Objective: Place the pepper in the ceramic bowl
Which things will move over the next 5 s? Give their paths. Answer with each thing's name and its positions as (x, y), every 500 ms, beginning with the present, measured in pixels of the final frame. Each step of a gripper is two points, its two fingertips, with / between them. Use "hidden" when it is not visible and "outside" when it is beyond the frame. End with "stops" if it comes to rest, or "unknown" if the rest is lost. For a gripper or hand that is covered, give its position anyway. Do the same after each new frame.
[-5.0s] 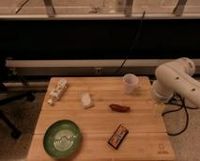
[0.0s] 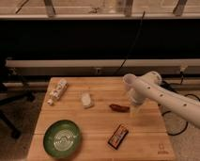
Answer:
robot's right gripper: (131, 117)/(127, 97) (130, 117)/(126, 98) (129, 117)/(125, 98) (128, 117)/(124, 98) (127, 116)/(123, 99) (126, 116)/(123, 99) (125, 116)/(122, 99) (125, 115)/(122, 99) (125, 115)/(122, 99) (125, 115)/(122, 99) (124, 115)/(120, 100)

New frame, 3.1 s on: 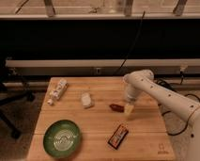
dark red pepper: (120, 108) (120, 108) (120, 108) (120, 108) (119, 108) (118, 108) (116, 108) (114, 107) (113, 107) (111, 106) (109, 106)
robot's right gripper: (125, 116)/(122, 99) (125, 115)/(122, 99) (125, 115)/(122, 99) (125, 115)/(122, 99) (123, 114)/(120, 101) (122, 110)/(121, 107) (121, 108)/(120, 107) (120, 106)/(119, 105) (119, 105)/(118, 104) (117, 104)/(117, 103) (116, 104)/(115, 103)

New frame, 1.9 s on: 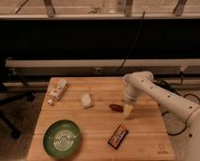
dark red pepper: (120, 108) (118, 108) (116, 108) (115, 107) (113, 107) (111, 107) (110, 106) (108, 106) (106, 105) (105, 105) (103, 105)
robot's right gripper: (124, 115)/(120, 100) (122, 111)/(120, 106) (121, 108)/(120, 107) (120, 106)/(120, 105) (119, 105)/(119, 104) (118, 105)/(117, 104) (116, 104)/(116, 103) (114, 104)/(114, 103) (113, 104)/(112, 103) (110, 104)/(109, 103) (107, 105)/(106, 104)

